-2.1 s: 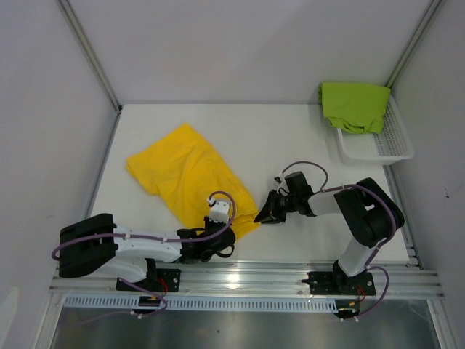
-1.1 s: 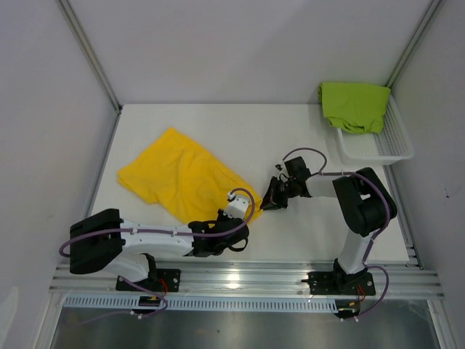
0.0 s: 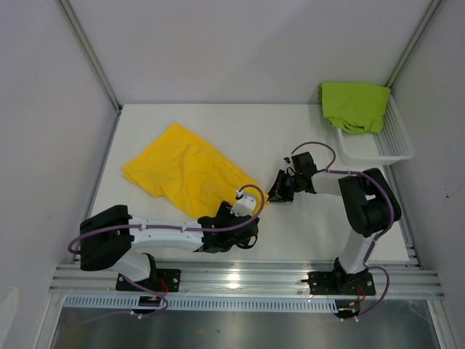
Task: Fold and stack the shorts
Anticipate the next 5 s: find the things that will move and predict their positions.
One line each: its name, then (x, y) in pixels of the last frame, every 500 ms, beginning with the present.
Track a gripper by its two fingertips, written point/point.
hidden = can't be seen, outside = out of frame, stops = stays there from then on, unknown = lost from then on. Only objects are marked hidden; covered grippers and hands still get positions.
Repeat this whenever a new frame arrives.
yellow shorts: (191, 174) (191, 174) (192, 173) (192, 173) (193, 172) (194, 172) (195, 173) (197, 173) (198, 174) (199, 175) (200, 198)
robot's left gripper: (227, 218)/(246, 228) (227, 206)/(246, 215) (237, 204)/(253, 215) (235, 206)/(245, 214) (240, 210)/(241, 211) (238, 215)/(239, 215) (237, 217)/(237, 218) (246, 217)/(247, 218) (250, 215)/(250, 216) (251, 215)/(259, 222) (265, 221)/(279, 237)
robot's right gripper: (265, 200)/(265, 200) (266, 199)/(266, 199) (265, 199)/(265, 199) (265, 199)/(265, 199) (266, 198)/(266, 198) (267, 199)/(267, 199) (267, 199)/(267, 199) (266, 186)/(275, 195) (266, 186)/(273, 194) (269, 189)/(269, 189) (264, 179)/(271, 184)

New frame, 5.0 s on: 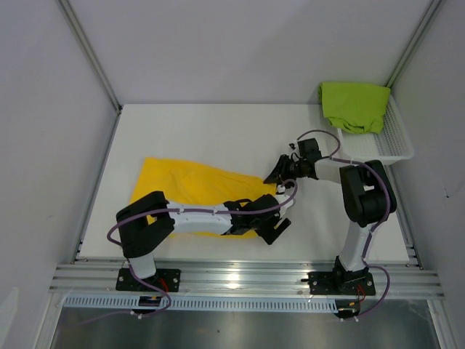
yellow shorts: (200, 198) (201, 204) (201, 204) (201, 204) (202, 198) (204, 188) (204, 186) (202, 189) (201, 191) (199, 191) (193, 195)
robot's left gripper: (265, 221)/(278, 236) (245, 193)/(261, 203) (245, 202)/(260, 210) (242, 208)/(257, 214) (246, 204)/(262, 208) (251, 201)/(267, 204) (247, 198)/(264, 202) (244, 200)/(261, 204) (246, 200)/(262, 203) (242, 203)/(258, 205) (230, 202)/(249, 206)
robot's right gripper: (265, 182)/(269, 185) (268, 173)/(281, 184) (269, 189)/(281, 199) (266, 182)/(278, 190) (264, 189)/(273, 196) (270, 201)/(271, 202) (263, 179)/(272, 185) (263, 186)/(273, 193) (262, 196)/(269, 202) (264, 200)/(266, 202) (261, 190)/(262, 192)

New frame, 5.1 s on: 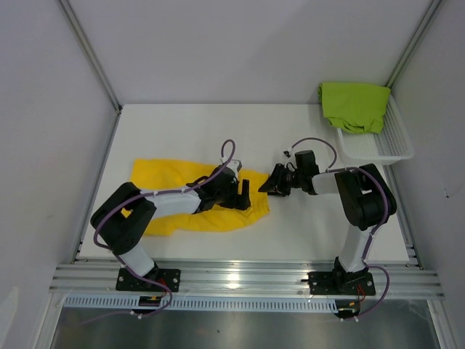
yellow shorts: (192, 196) (198, 183) (199, 182) (202, 184) (209, 189) (226, 186) (238, 182) (237, 176) (235, 172) (234, 172) (230, 171)
robot's left gripper: (230, 200)/(249, 204) (237, 193)/(254, 196) (237, 193)/(253, 197) (236, 194)/(253, 198) (226, 199)/(243, 203) (213, 207)/(229, 209) (204, 206)/(220, 203) (202, 200)/(219, 197) (194, 187)/(214, 184) (198, 180)/(218, 181) (230, 177)/(238, 180)
robot's right gripper: (259, 190)/(263, 192) (259, 190)/(264, 194) (261, 187)/(268, 193) (267, 193)/(267, 194) (282, 182)/(282, 182) (300, 180)/(300, 180) (307, 174)/(307, 174) (295, 152)/(295, 152) (292, 154)/(292, 154) (290, 153)/(290, 153) (285, 151)/(285, 151)

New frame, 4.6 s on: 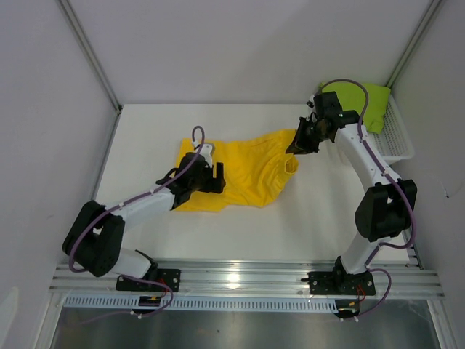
yellow shorts: (233, 172) (230, 171) (232, 171) (232, 172) (232, 173) (237, 176) (242, 178) (247, 181) (245, 181) (242, 182) (240, 182)
robot's left gripper: (206, 179)/(224, 182) (231, 180)/(236, 182) (244, 188)/(246, 189) (245, 182)/(255, 183) (187, 180)/(199, 176) (185, 189)/(194, 185) (203, 187)/(211, 184) (213, 193)/(222, 191) (203, 197)/(211, 194) (206, 195)/(213, 193) (208, 195)/(215, 193)
robot's right gripper: (289, 152)/(289, 152) (284, 150)/(284, 150) (278, 138)/(278, 138) (278, 138)/(278, 138) (272, 139)/(272, 139) (255, 145)/(255, 145) (253, 150)/(253, 150) (261, 152)/(261, 152) (254, 158)/(254, 158) (245, 157)/(245, 157) (239, 161)/(239, 161)

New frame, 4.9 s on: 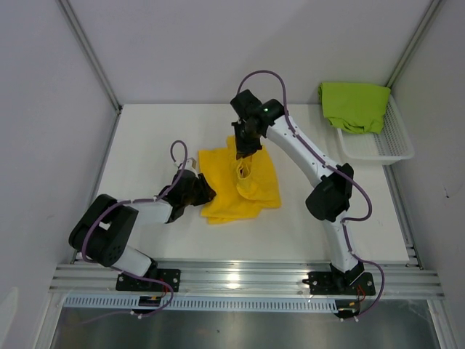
yellow shorts: (240, 182) (239, 185) (238, 188) (237, 188) (238, 188) (238, 189) (238, 191) (235, 183) (226, 195) (210, 203) (210, 203)
robot's left gripper: (208, 195)/(215, 193) (205, 200)/(213, 198) (204, 201)/(212, 199) (196, 204)/(206, 201) (189, 190)/(205, 184) (204, 171)/(217, 165) (213, 169)/(217, 167) (216, 157)/(221, 156) (219, 154)/(223, 152) (206, 141)/(220, 136) (187, 173)/(205, 164)
robot's right gripper: (240, 158)/(240, 158) (233, 169)/(233, 169) (216, 174)/(226, 175) (217, 163)/(225, 167) (220, 181)/(221, 181) (213, 197)/(214, 197) (216, 199)/(216, 199) (235, 190)/(236, 190) (216, 222)/(216, 222) (210, 195)/(220, 193) (239, 166)/(252, 166)

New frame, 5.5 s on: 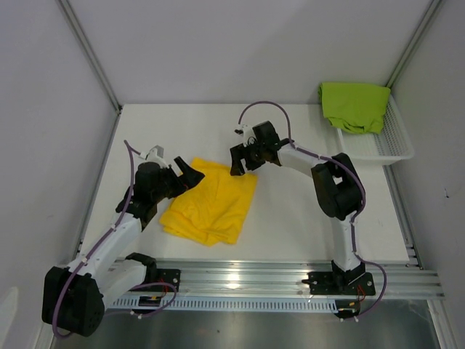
yellow shorts: (210, 203) (210, 203) (218, 192) (209, 183) (192, 179) (175, 165) (172, 144) (177, 127) stops
robot's left gripper: (186, 184)/(203, 175) (185, 187)/(203, 178) (185, 187)/(203, 179) (183, 191)/(202, 182) (170, 183)/(190, 174) (166, 185)/(187, 176) (162, 187)/(183, 178) (162, 189)/(183, 180) (162, 187)/(183, 178) stops
robot's right gripper: (232, 174)/(246, 166) (228, 178)/(238, 171) (237, 177)/(237, 177) (246, 183)/(246, 183) (220, 180)/(220, 180) (206, 169)/(206, 169) (200, 143)/(200, 143) (207, 118)/(217, 128) (250, 87)/(269, 95) (305, 90)/(328, 94) (312, 108)/(332, 106)

